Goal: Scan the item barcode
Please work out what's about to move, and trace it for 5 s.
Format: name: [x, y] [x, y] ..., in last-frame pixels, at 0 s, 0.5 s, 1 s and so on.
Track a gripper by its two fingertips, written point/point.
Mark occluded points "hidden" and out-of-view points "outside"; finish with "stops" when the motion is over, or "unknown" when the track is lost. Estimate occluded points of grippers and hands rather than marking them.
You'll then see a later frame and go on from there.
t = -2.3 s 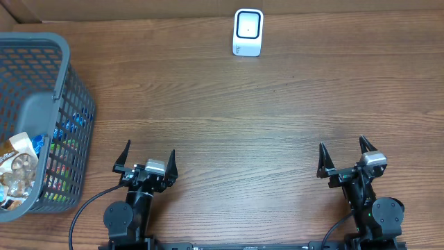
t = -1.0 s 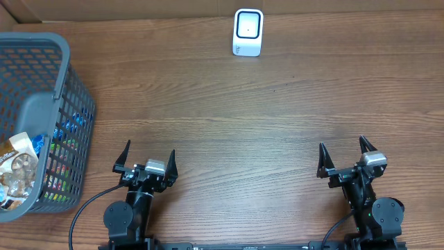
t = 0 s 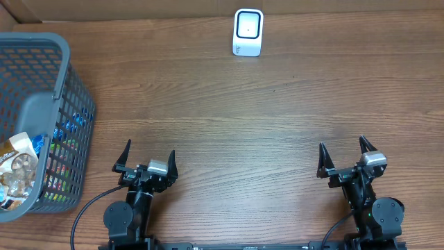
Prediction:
beige and clear snack pouch: [15, 170] [15, 170] [15, 170] [15, 170] [15, 170] [15, 170] [15, 170] [15, 170] [15, 170] [15, 171] [17, 158]
robot's left gripper: [132, 142]/[168, 151] [135, 141]/[172, 151] [129, 128]/[170, 137] [131, 76]/[170, 87] [137, 66]/[174, 76] [117, 49]/[154, 56] outside/[22, 98] outside/[8, 146] [1, 192]/[13, 161] [10, 197]/[21, 171] [17, 178]/[17, 178]
robot's right gripper: [322, 144]/[359, 137] [323, 144]/[360, 136] [330, 140]/[369, 135] [342, 134]/[385, 128] [334, 91]/[377, 87] [312, 82]/[348, 77] [306, 85]/[341, 79] [306, 89]/[340, 83] stops

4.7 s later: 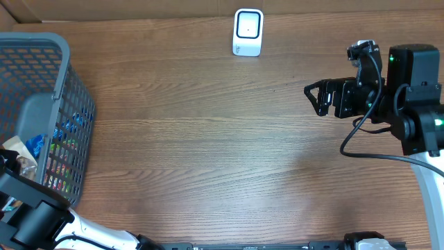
beige and clear snack pouch: [15, 172] [17, 149] [4, 83] [130, 71] [191, 119] [187, 128] stops
robot's left gripper: [14, 188]/[17, 180] [10, 156]/[10, 156] outside [126, 74]/[126, 74] [189, 121]/[189, 121] [183, 110]/[204, 108] [86, 60]/[118, 48] outside/[9, 102] [28, 168]/[42, 144] [58, 183]/[71, 158] [65, 163]/[65, 163]

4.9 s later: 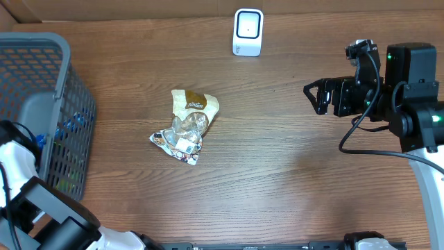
green colourful candy bag: [60, 172] [62, 165] [65, 160] [65, 161] [63, 160] [38, 136] [14, 82] [151, 73] [223, 124] [228, 147] [228, 147]
robot's left gripper: [67, 168]/[67, 167] [12, 105]/[12, 105] [12, 133]/[30, 107] [53, 168]/[67, 143] [67, 159]/[67, 158] [44, 139]/[44, 139] [7, 75]/[7, 75] [151, 75]/[151, 75] [220, 124]/[222, 124] [207, 116]/[223, 117] [77, 70]/[103, 57]

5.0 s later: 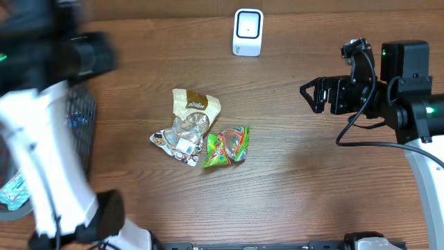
blue snack bar wrapper: [58, 126] [58, 126] [58, 126] [58, 126] [54, 123] [49, 113] [85, 107] [184, 126] [193, 144] [203, 144] [203, 144]
robot's left gripper: [77, 70]/[103, 57] outside/[14, 82] [28, 120]/[41, 93] [53, 132]/[64, 111] [65, 130]/[66, 129] [23, 101]/[23, 101] [77, 89]/[77, 89] [178, 108]/[178, 108] [186, 134]/[197, 136] [152, 73]/[173, 74] outside/[15, 110]

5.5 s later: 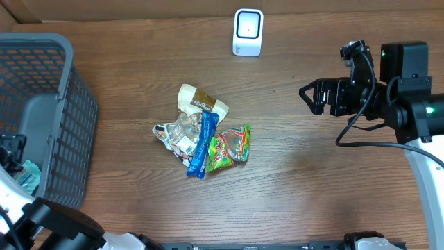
beige and clear snack pouch: [191, 126] [191, 126] [191, 126] [191, 126] [191, 126] [191, 126] [191, 126] [190, 126] [187, 126] [177, 126] [177, 126]
light teal wipes packet: [19, 185] [19, 185] hidden hidden [8, 125] [38, 77] [182, 101] [220, 111] [231, 115] [248, 114] [248, 114]
robot's left gripper: [14, 186]/[21, 151] [26, 193]/[29, 158] [29, 196]/[32, 163] [37, 181]/[37, 180] [36, 148]/[36, 148] [42, 81]/[42, 81] [193, 113]/[194, 113] [232, 129]/[233, 129] [221, 126]/[224, 123] [220, 110]/[224, 106] [204, 64]/[216, 63]
robot's right gripper: [300, 93]/[332, 88] [300, 94]/[332, 89] [301, 95]/[332, 91] [301, 95]/[332, 91] [301, 95]/[332, 91] [300, 94]/[332, 90] [300, 94]/[332, 90] [301, 95]/[332, 91] [301, 95]/[332, 91] [301, 93]/[332, 90] [291, 80]/[317, 86]

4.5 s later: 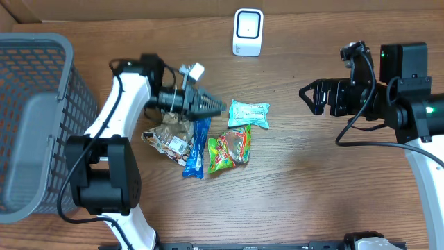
light teal wipes packet: [248, 114] [248, 114] [248, 114] [247, 114] [246, 115] [247, 115] [247, 116] [248, 115] [252, 117] [255, 108] [282, 94]
robot's left gripper: [220, 110]/[224, 106] [204, 64]/[216, 63] [138, 58]/[172, 51] [132, 59]/[173, 50] stops
robot's right gripper: [301, 93]/[332, 90] [291, 80]/[317, 86] [254, 93]/[277, 100] [259, 110]/[264, 111] [262, 117]/[267, 118] [245, 101]/[269, 87] [244, 114]/[256, 102] [253, 118]/[264, 108] [258, 121]/[263, 119] [264, 113]/[264, 113] [297, 97]/[297, 97]

